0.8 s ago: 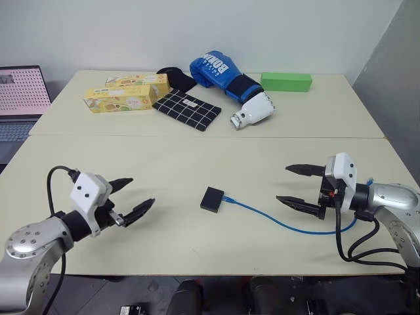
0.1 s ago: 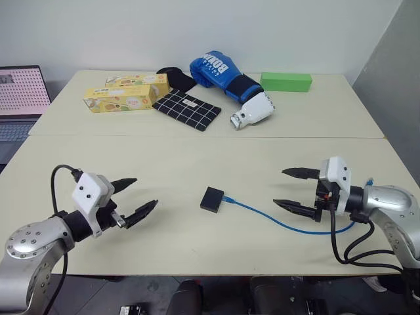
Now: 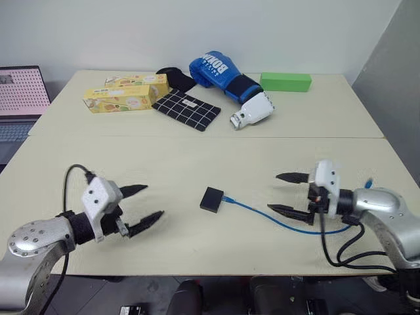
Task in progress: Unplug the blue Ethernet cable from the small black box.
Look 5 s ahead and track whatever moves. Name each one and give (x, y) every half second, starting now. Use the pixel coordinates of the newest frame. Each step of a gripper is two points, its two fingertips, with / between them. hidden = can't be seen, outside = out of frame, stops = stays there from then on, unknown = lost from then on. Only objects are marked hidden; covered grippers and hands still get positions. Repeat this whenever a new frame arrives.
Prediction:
small black box: (212, 199) (212, 199) (209, 195) (205, 191) (202, 189) (203, 191) (204, 193) (204, 196) (202, 200) stops
blue Ethernet cable: (306, 220) (306, 220) (303, 212) (301, 204) (299, 199) (299, 200) (300, 201) (300, 202) stops
left gripper: (148, 186)/(164, 211) (167, 188)/(177, 220) (174, 186)/(184, 210) (180, 183)/(192, 201) (187, 180)/(199, 193) (193, 184)/(201, 194) (199, 187)/(204, 194) (203, 190)/(206, 197) (202, 194)/(203, 201) (201, 197)/(201, 205) (201, 196)/(202, 205)
right gripper: (276, 177)/(267, 205) (241, 188)/(234, 213) (234, 184)/(229, 202) (226, 179)/(225, 190) (219, 176)/(220, 182) (220, 175)/(222, 187) (221, 174)/(223, 192) (223, 175)/(223, 196) (218, 182)/(217, 201) (215, 188)/(212, 204) (215, 190)/(212, 206)

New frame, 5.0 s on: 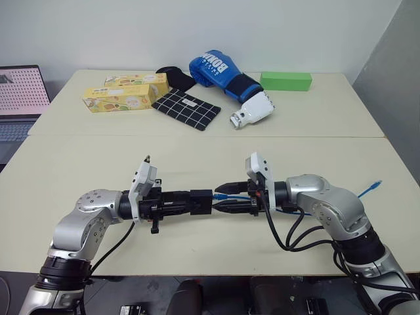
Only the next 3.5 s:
small black box: (201, 202) (201, 205) (193, 206) (186, 206) (171, 177) (147, 154) (144, 157) (148, 156)
blue Ethernet cable: (300, 205) (300, 209) (308, 206) (318, 200) (317, 199) (319, 199) stops
left gripper: (201, 196)/(202, 205) (201, 199)/(202, 208) (192, 200)/(194, 209) (184, 201)/(188, 209) (170, 173)/(175, 180) (144, 151)/(151, 157) (137, 157)/(154, 162) (123, 175)/(145, 182)
right gripper: (215, 190)/(212, 206) (215, 198)/(213, 203) (229, 186)/(228, 190) (248, 165)/(247, 168) (244, 156)/(238, 174) (220, 156)/(213, 184) (219, 161)/(212, 189) (240, 161)/(231, 186)

